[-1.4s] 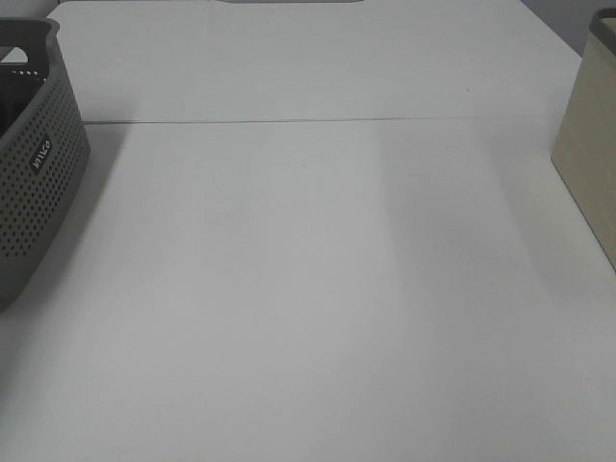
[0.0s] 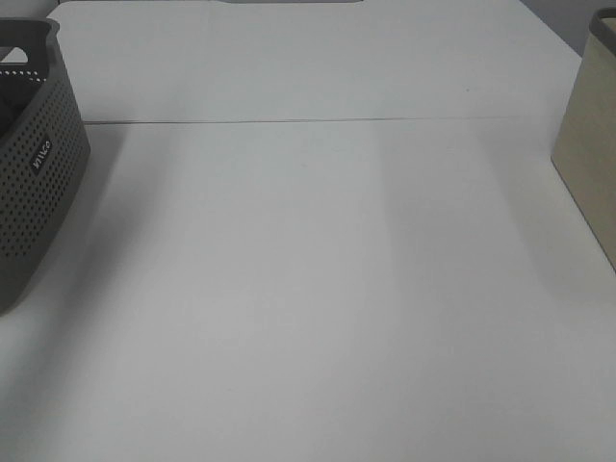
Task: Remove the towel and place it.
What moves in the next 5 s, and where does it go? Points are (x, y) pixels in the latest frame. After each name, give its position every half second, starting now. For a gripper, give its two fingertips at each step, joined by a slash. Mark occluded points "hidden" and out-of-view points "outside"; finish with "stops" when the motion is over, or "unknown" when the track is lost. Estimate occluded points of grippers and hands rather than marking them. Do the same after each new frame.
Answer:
dark grey towel: (12, 104) (31, 83) (88, 99) (133, 111) (156, 112) (200, 117) (214, 118) (219, 119) (220, 122) (221, 115) (234, 90)
right gripper: outside outside outside outside (534, 198)/(591, 171) (403, 158)/(444, 117) (351, 159)/(364, 106) (326, 208)/(360, 140) (312, 206)/(341, 165) (314, 170)/(322, 164) (370, 121)/(373, 115)

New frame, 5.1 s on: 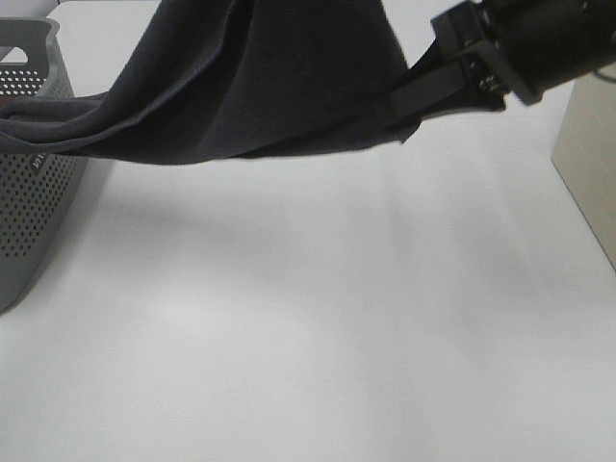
dark grey towel: (236, 87) (186, 67) (399, 93) (400, 92) (320, 92) (329, 92) (325, 73) (310, 74) (362, 89) (322, 81) (298, 77)

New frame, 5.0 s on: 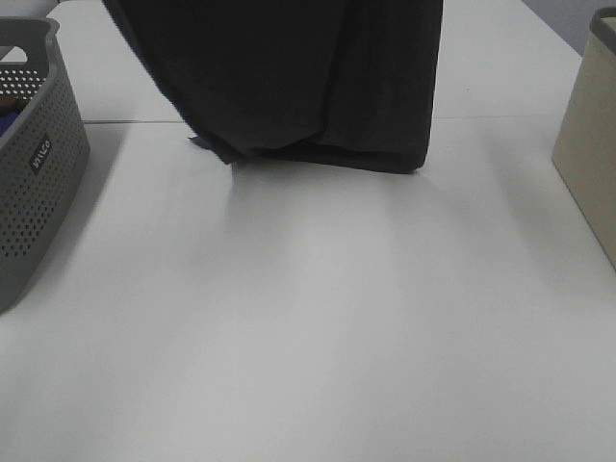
dark grey towel: (298, 77) (253, 124) (281, 198) (298, 295) (294, 320) (291, 321) (288, 323) stops
left gripper: outside outside (64, 154)/(69, 144) (94, 400)/(102, 387) outside outside outside outside outside outside outside
right gripper: outside outside (502, 131)/(495, 119) (533, 320)/(525, 308) (532, 406)/(524, 395) outside outside outside outside outside outside

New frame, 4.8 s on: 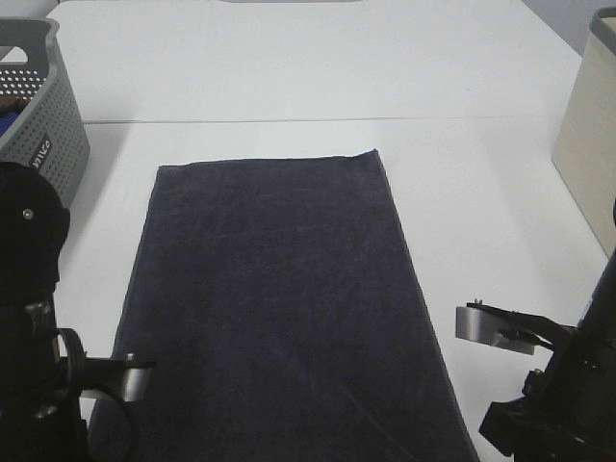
left gripper: outside outside outside (158, 298)/(174, 279) (158, 244)/(192, 231) (158, 175)/(215, 170) (146, 171)/(207, 162) (134, 185)/(190, 171) (131, 190)/(185, 174) (136, 191)/(188, 174) (169, 190)/(212, 177)
right gripper: outside outside outside (504, 308)/(487, 287) (501, 241)/(468, 221) (496, 156)/(444, 139) (462, 141)/(411, 127) (429, 165)/(385, 150) (420, 179)/(379, 164) (416, 182)/(377, 167) (396, 174)/(365, 166)

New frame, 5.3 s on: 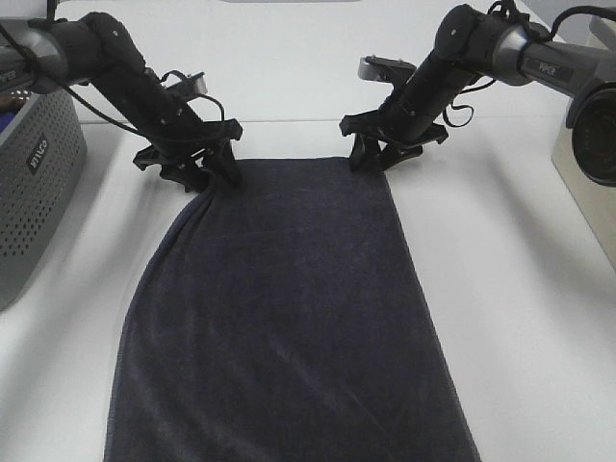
dark grey towel: (287, 327) (287, 326) (289, 313) (290, 306) stops
left gripper: (204, 189)/(237, 183) (210, 189)/(219, 187) (223, 150)/(230, 146) (232, 128)/(239, 123) (235, 126)/(242, 120) (237, 123)/(244, 118) (234, 123)/(243, 117) (220, 116)/(236, 106) (169, 95)/(204, 93) (143, 83)/(187, 85) (206, 106)/(222, 92)
right gripper: (377, 169)/(354, 169) (376, 169)/(370, 165) (392, 134)/(385, 130) (397, 118)/(389, 113) (392, 121)/(383, 116) (387, 124)/(377, 118) (383, 122)/(372, 116) (383, 115)/(367, 113) (415, 81)/(384, 81) (439, 54)/(396, 54) (433, 55)/(391, 53)

